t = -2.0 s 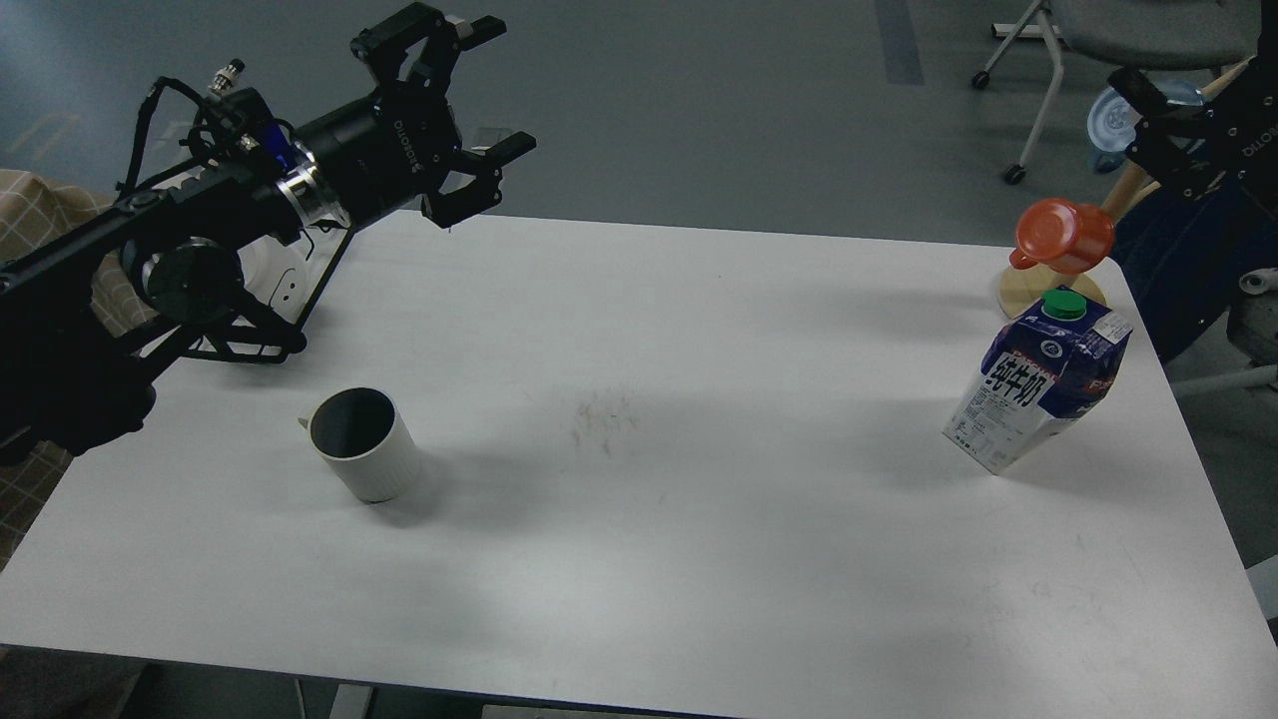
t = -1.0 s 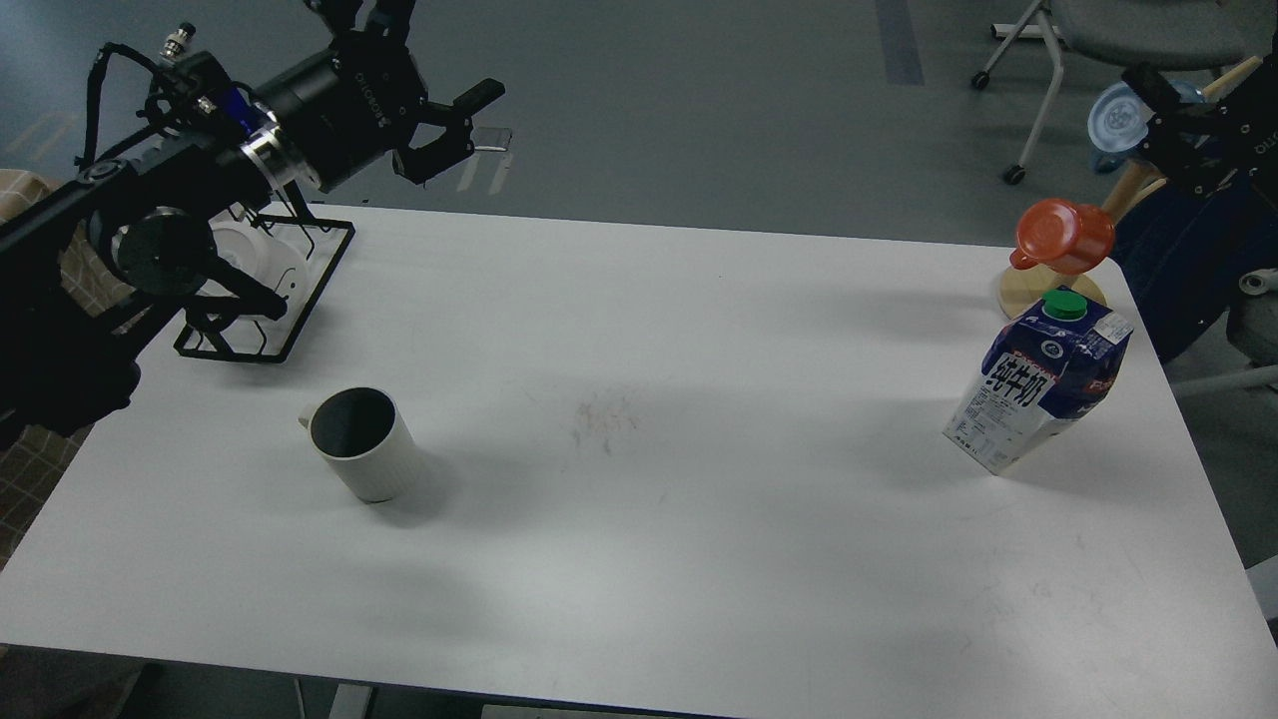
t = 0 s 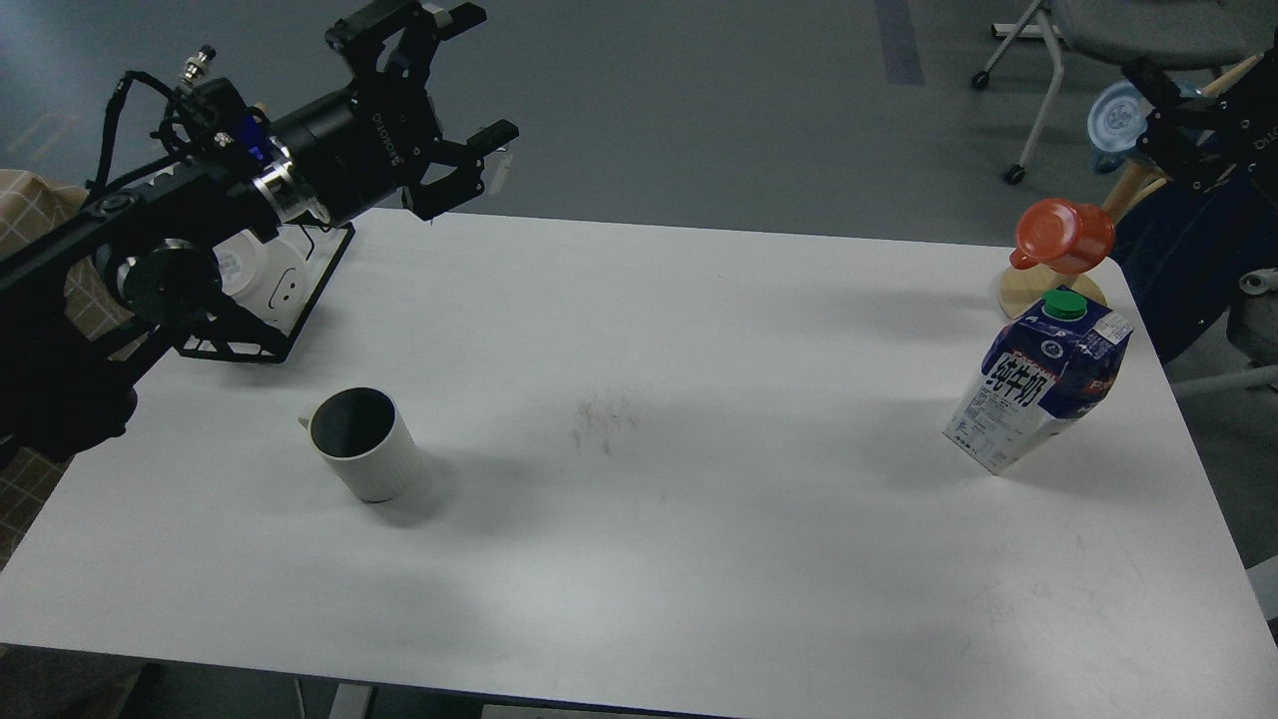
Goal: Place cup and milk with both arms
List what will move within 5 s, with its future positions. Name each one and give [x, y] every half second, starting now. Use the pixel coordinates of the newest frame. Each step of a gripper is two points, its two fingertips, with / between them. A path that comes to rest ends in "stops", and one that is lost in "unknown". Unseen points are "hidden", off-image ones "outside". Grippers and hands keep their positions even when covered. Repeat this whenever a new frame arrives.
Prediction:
robot's left gripper: [474, 18]/[505, 124] [487, 34]/[515, 138] [486, 30]/[515, 135] [505, 30]/[530, 134] [490, 16]/[518, 121] [497, 32]/[519, 135] [456, 131]/[420, 181] [357, 279]/[294, 263] [348, 359]/[283, 332] [343, 383]/[278, 359] [349, 423]/[286, 400]
robot's right gripper: outside/[1132, 61] outside/[1141, 41] outside/[1130, 31] outside/[1140, 21] outside/[1126, 18] outside/[1124, 10] outside/[1122, 9] outside/[1112, 12] outside/[1106, 19] stops

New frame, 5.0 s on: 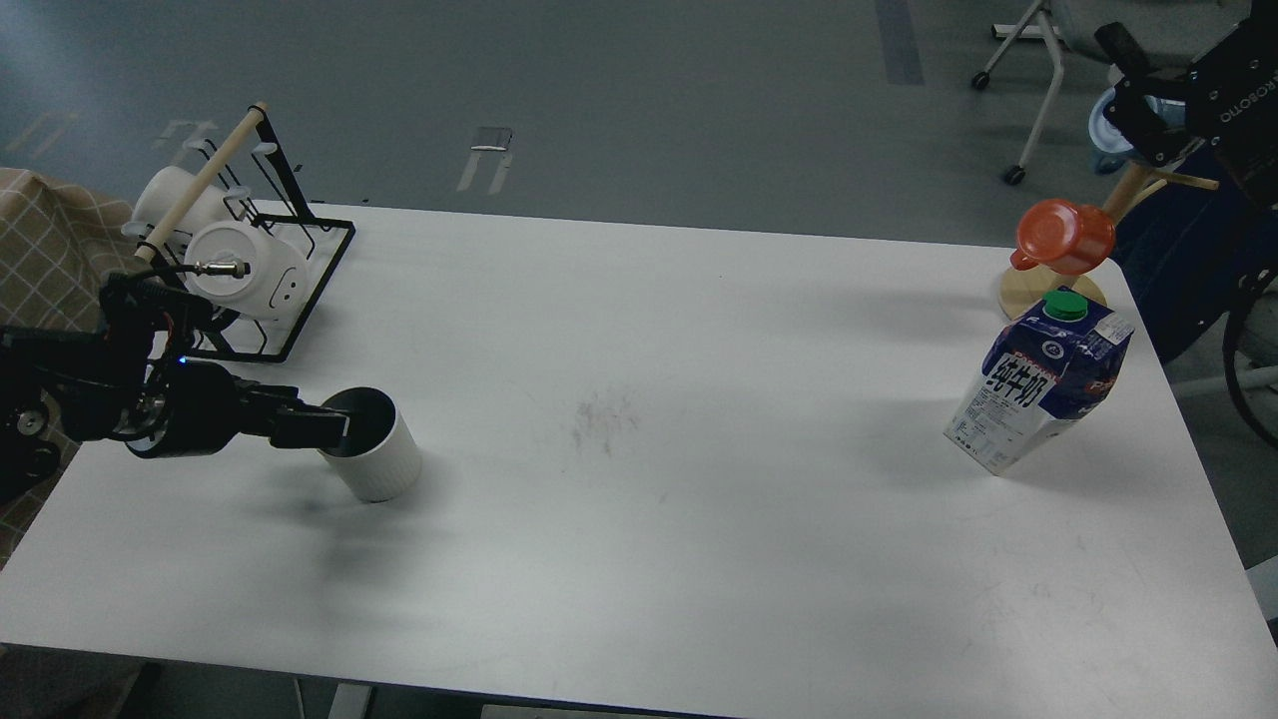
white mug with dark interior: [363, 443] [363, 443] [375, 453] [470, 410] [565, 366] [664, 349] [730, 395] [717, 405] [706, 419] stops
robot's left gripper: [352, 424]/[289, 402] [356, 422]/[317, 409] [329, 429]/[329, 429] [347, 394]/[347, 394] [463, 325]/[463, 325] [635, 311]/[635, 311] [708, 352]/[708, 352] [699, 357]/[699, 357] [683, 375]/[681, 373] [686, 395]/[660, 351] [692, 384]/[663, 336]
robot's right gripper: outside/[1105, 26] outside/[1104, 34] outside/[1103, 34] outside/[1104, 35] outside/[1112, 15] outside outside outside outside outside outside

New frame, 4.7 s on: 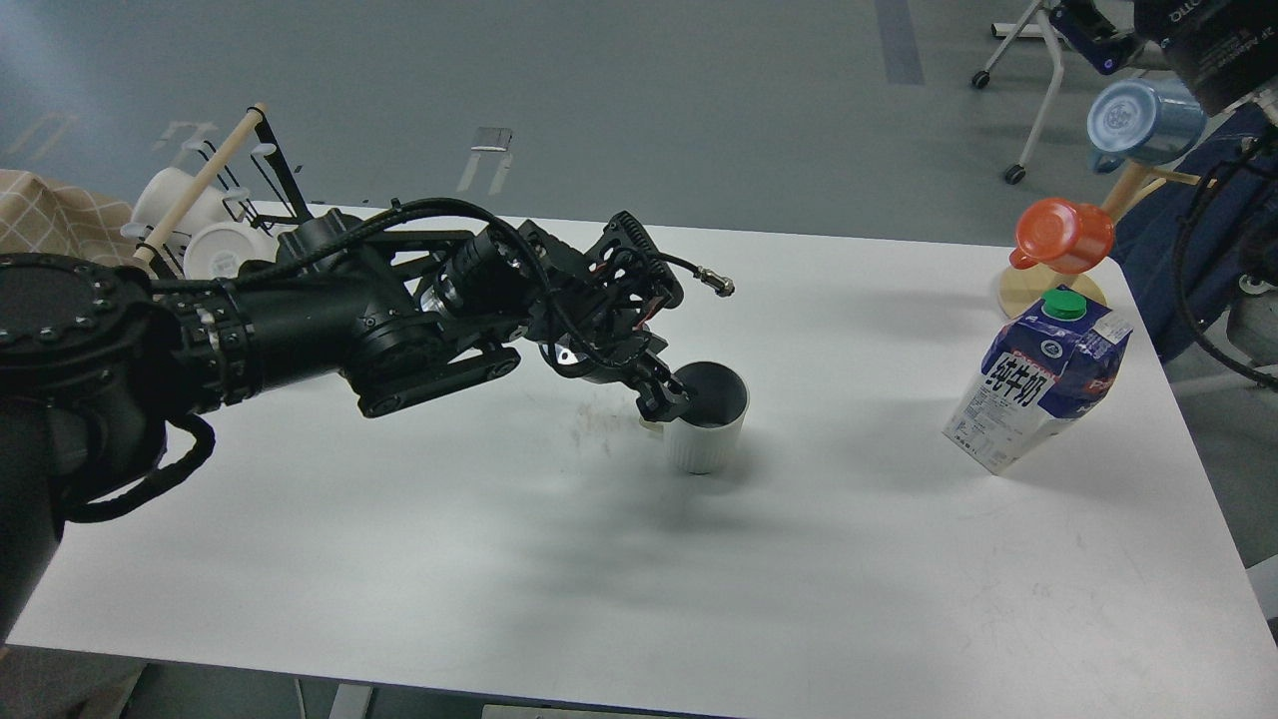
robot's left gripper: [684, 397]/[656, 351] [711, 341]/[678, 294] [696, 11]/[637, 22] outside/[526, 13] outside/[523, 30] outside/[526, 55] outside/[528, 73] outside/[527, 74] outside/[532, 75] [549, 2]/[532, 81] [546, 8]/[529, 87]
robot's right gripper: outside outside outside outside outside [1233, 330]/outside [1141, 418]/[1217, 372] [1100, 422]/[1173, 383] [1055, 389]/[1125, 354] [1034, 390]/[1093, 363] [1015, 376]/[1066, 353]

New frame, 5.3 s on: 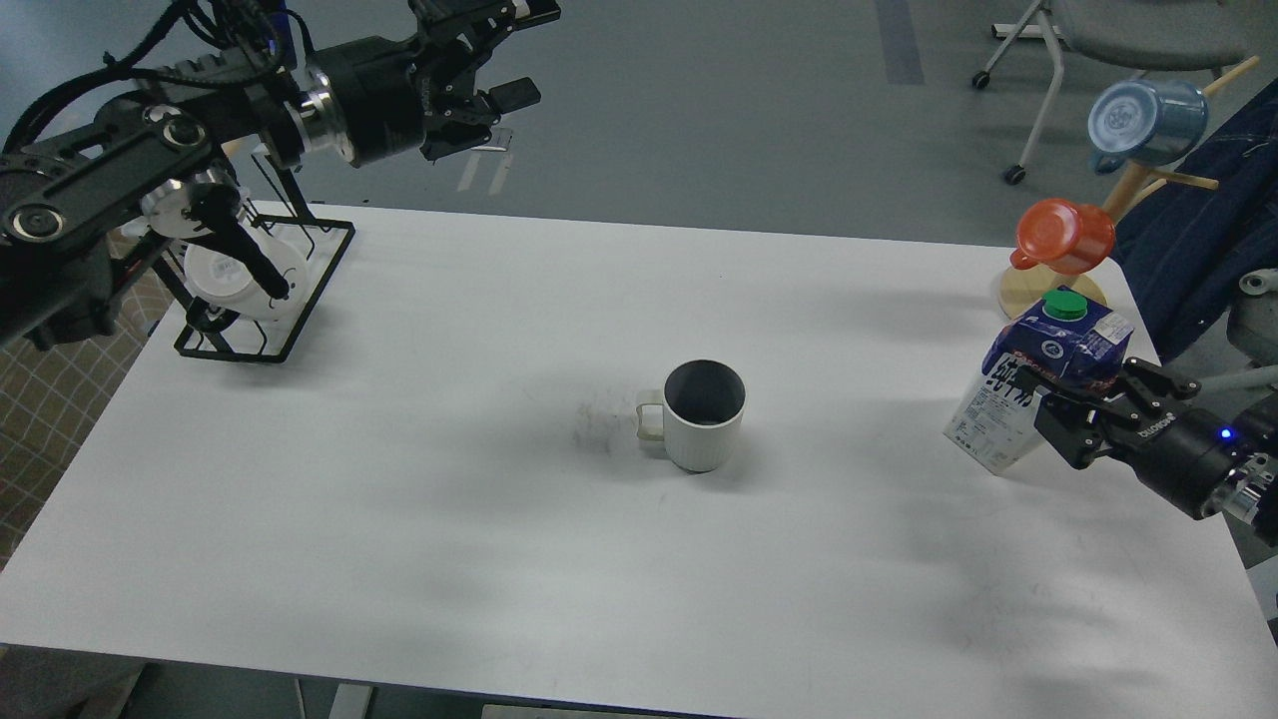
blue and white milk carton: [1038, 382] [1006, 342] [915, 326] [868, 340] [838, 356] [835, 368] [832, 381] [833, 388] stops
robot's right gripper: [1028, 372]/[1039, 367] [1012, 338]/[1012, 338] [927, 324]/[927, 324] [867, 343]/[867, 343] [842, 354]/[843, 354] [825, 362]/[841, 350] [818, 377]/[857, 346] [819, 386]/[867, 347] [837, 401]/[885, 360] [832, 423]/[879, 380] [884, 433]/[932, 383]

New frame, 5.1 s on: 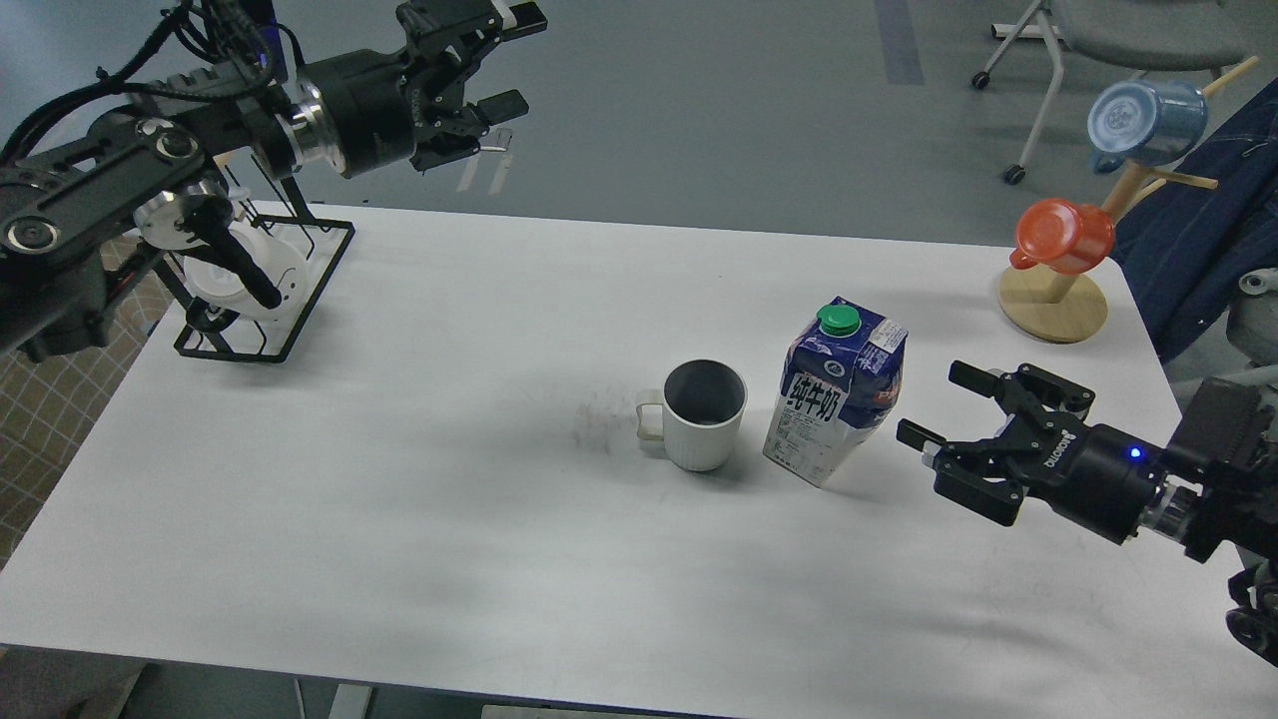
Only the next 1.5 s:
robot's left gripper: [532, 20]/[517, 99] outside/[512, 77] outside/[522, 3] outside/[529, 21]
robot's right gripper: [899, 435]/[948, 382] [1142, 184]/[1206, 165] outside outside

